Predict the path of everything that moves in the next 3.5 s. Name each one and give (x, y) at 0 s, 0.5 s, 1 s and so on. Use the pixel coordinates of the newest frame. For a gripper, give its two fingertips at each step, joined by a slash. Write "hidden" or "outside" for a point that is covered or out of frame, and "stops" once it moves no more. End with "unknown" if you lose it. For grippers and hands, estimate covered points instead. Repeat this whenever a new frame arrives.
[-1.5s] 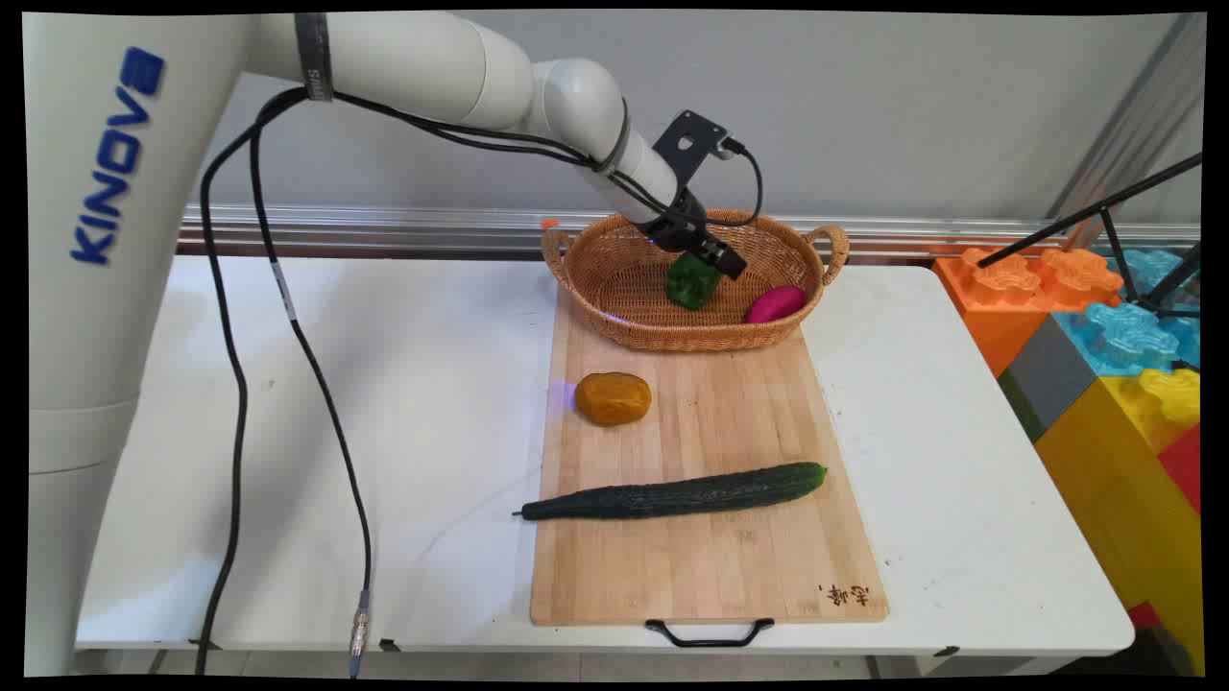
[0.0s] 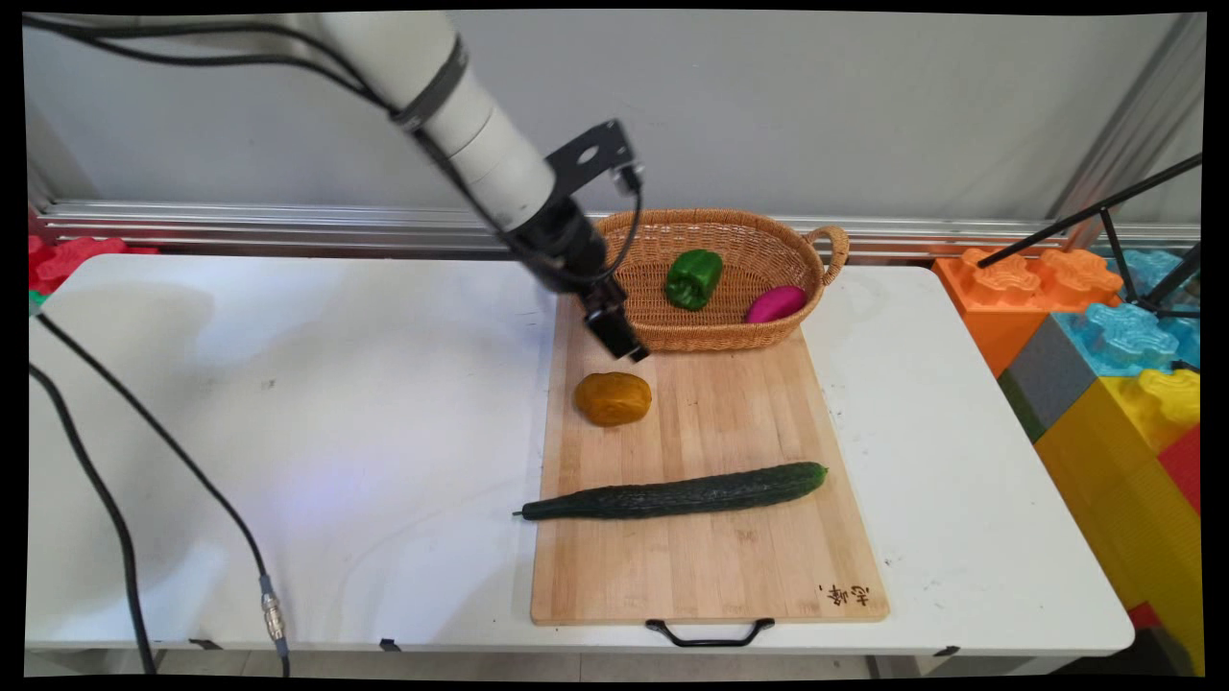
yellow-brown potato: (613, 399) (613, 399) (613, 399) (619, 402) (659, 388) (705, 305) (678, 229) (642, 234)
robot gripper: (638, 357)/(622, 305) (612, 397)/(610, 348) (604, 426)/(608, 379) (621, 427)/(618, 388) (661, 413)/(655, 375) (710, 330)/(701, 294) (687, 254)/(679, 221) (654, 261)/(648, 230)

